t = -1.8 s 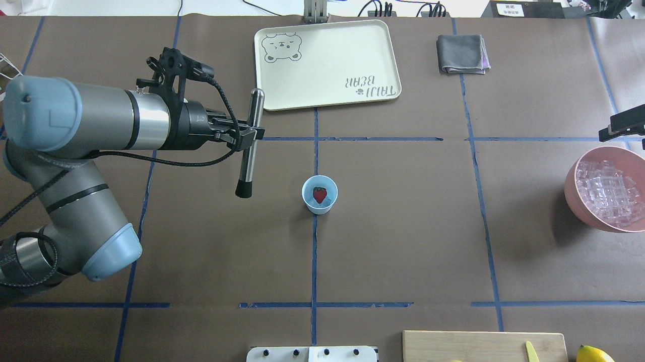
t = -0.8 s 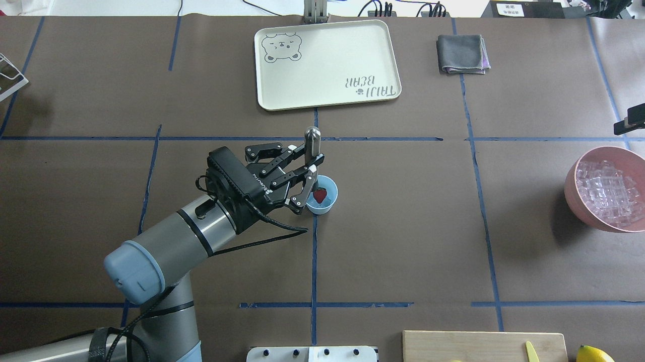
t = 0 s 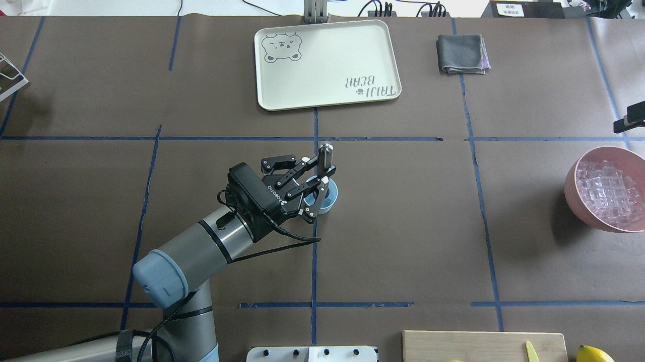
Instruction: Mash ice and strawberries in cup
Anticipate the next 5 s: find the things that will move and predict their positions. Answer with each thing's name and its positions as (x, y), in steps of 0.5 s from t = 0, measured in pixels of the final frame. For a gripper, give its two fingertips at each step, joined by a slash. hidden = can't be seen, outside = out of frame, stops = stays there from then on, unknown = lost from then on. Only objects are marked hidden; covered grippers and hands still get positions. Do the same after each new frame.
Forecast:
metal muddler with black tip: (322, 173) (322, 177) (322, 181) (332, 180) (335, 170) (305, 143) (226, 122) (115, 119) (27, 153) hidden hidden
robot's left gripper: (325, 158)/(335, 168) (323, 165)/(332, 175) (324, 171)/(333, 181) (336, 165)/(346, 175) (342, 143)/(353, 154) (308, 118)/(320, 128) (240, 105)/(251, 111) (111, 103)/(122, 106) (24, 142)/(36, 142) outside outside

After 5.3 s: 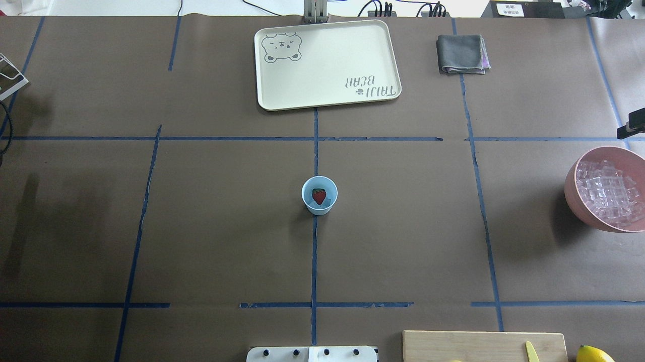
robot's left gripper: outside outside/(3, 185) outside/(11, 191) outside/(11, 192) outside/(15, 192) outside/(24, 184) outside outside outside outside outside
robot's right gripper: (620, 135)/outside (620, 134)/outside (620, 135)/outside (620, 135)/outside (620, 136)/outside (619, 135)/outside outside outside outside stops

